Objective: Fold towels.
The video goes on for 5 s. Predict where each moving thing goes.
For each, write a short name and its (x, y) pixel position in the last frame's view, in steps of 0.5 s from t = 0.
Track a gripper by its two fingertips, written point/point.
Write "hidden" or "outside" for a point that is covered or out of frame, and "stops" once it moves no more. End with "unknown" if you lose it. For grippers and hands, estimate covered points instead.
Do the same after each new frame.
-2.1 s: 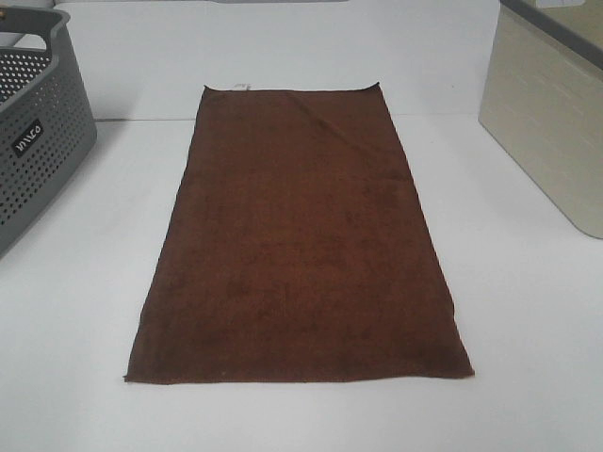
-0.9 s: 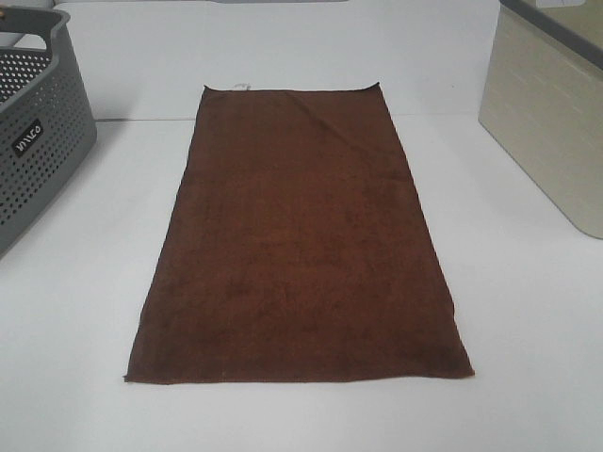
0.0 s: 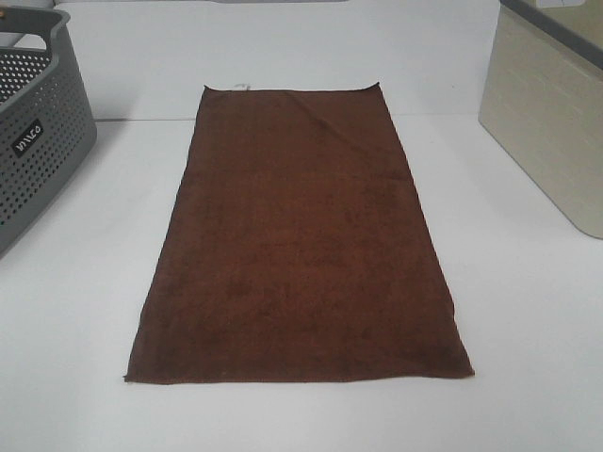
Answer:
brown towel: (298, 249) (298, 249) (298, 249) (298, 249) (298, 249) (298, 249) (298, 249) (298, 249) (300, 248) (304, 255) (308, 269)
left gripper: outside outside outside outside outside (48, 265)/(11, 297) (123, 276)/(69, 309) (170, 286)/(126, 314) (196, 288)/(174, 303) (187, 301)/(184, 309) (158, 332)/(155, 341)
right gripper: outside outside outside outside outside (561, 286)/(598, 303) (481, 284)/(550, 303) (443, 292)/(500, 312) (430, 310)/(458, 323) (436, 328)/(441, 334) (454, 352)/(458, 358)

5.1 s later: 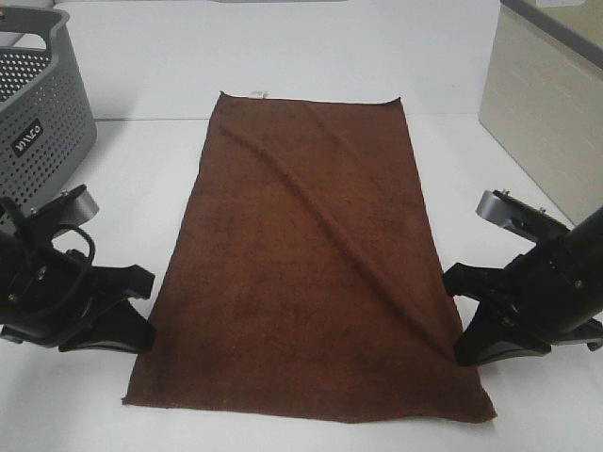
brown towel: (309, 271) (310, 271) (312, 271) (310, 274) (296, 285) (289, 254) (290, 197) (290, 169) (287, 158) (282, 160) (279, 161)
left gripper: (154, 336)/(151, 346) (177, 324)/(127, 341) (194, 326)/(170, 339) (181, 333)/(177, 341) (148, 349)/(145, 358) (149, 299)/(146, 308) (188, 175)/(185, 181) (205, 105)/(202, 110) (210, 88)/(197, 95) (215, 88)/(185, 99) (220, 86)/(180, 102)
right gripper: (456, 355)/(461, 362) (459, 350)/(463, 356) (458, 348)/(463, 355) (457, 350)/(461, 357) (452, 355)/(457, 363) (432, 281)/(436, 289) (404, 154)/(409, 160) (393, 103)/(398, 108) (383, 95)/(400, 100) (370, 101)/(410, 108) (363, 108)/(414, 119)

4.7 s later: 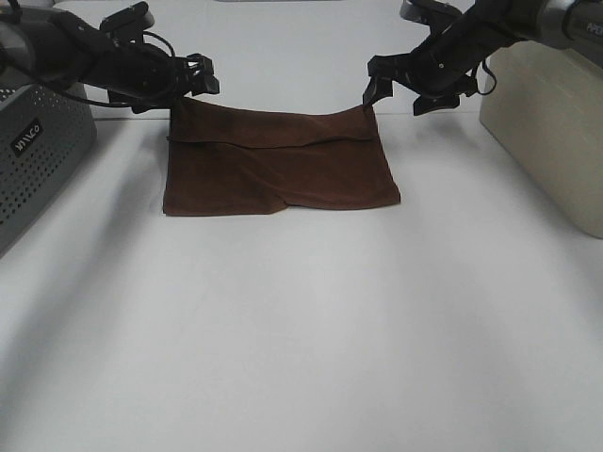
brown towel: (279, 161) (279, 161) (279, 161) (277, 159) (279, 162) (280, 164) (280, 165) (279, 165) (284, 181) (288, 206) (285, 202)
left gripper: (218, 89)/(179, 102) (223, 84)/(181, 102) (227, 81)/(183, 102) (218, 84)/(174, 103) (210, 120)/(161, 137) (201, 155)/(148, 170) (195, 176)/(157, 187) (190, 191)/(178, 196) (184, 201)/(179, 203) (172, 218)/(167, 219) (161, 200)/(156, 202)
right gripper: (365, 104)/(416, 112) (361, 112)/(413, 124) (345, 118)/(396, 134) (335, 128)/(385, 143) (344, 147)/(394, 161) (352, 167)/(403, 179) (360, 179)/(395, 187) (366, 187)/(379, 191) (384, 210)/(389, 212) (403, 245)/(409, 246) (403, 231)/(409, 232)

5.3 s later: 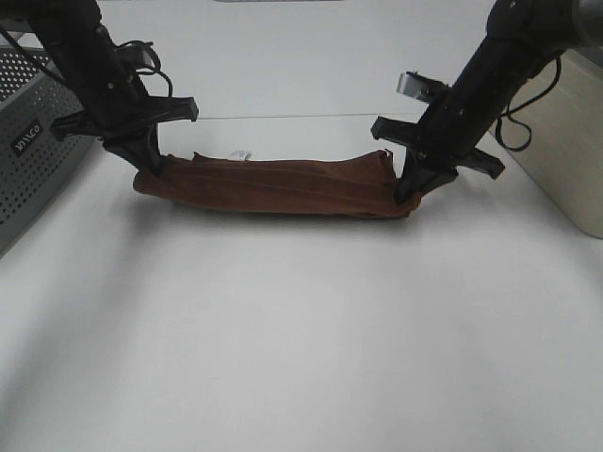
brown towel: (281, 186) (284, 179) (285, 177) (286, 178) (272, 176) (243, 173) (265, 169) (274, 170) (280, 172) (284, 173) (285, 173)
left gripper: (158, 170)/(154, 172) (178, 156)/(173, 158) (194, 151)/(163, 157) (206, 158)/(152, 170) (192, 149)/(155, 160) (155, 126)/(147, 127) (242, 115)/(235, 116) (240, 91)/(218, 98) (223, 64)/(183, 78) (211, 50)/(162, 67) (202, 45)/(151, 61)
right gripper: (397, 199)/(402, 201) (386, 177)/(392, 179) (373, 163)/(404, 171) (364, 157)/(421, 170) (365, 149)/(422, 162) (366, 142)/(423, 153) (370, 109)/(431, 125) (329, 99)/(384, 125) (280, 93)/(328, 129) (254, 105)/(294, 149) (264, 127)/(299, 170)

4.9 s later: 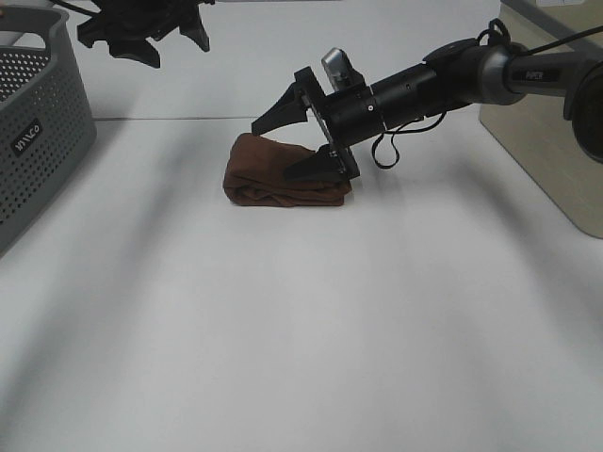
left gripper: (207, 49)/(157, 66) (188, 34)/(134, 46) (144, 16)/(94, 30) (102, 0)/(55, 15) outside outside outside outside outside outside outside
right gripper: (254, 130)/(286, 175) (291, 119)/(332, 157) (367, 66)/(429, 96) (450, 25)/(533, 47) outside outside outside outside outside outside outside

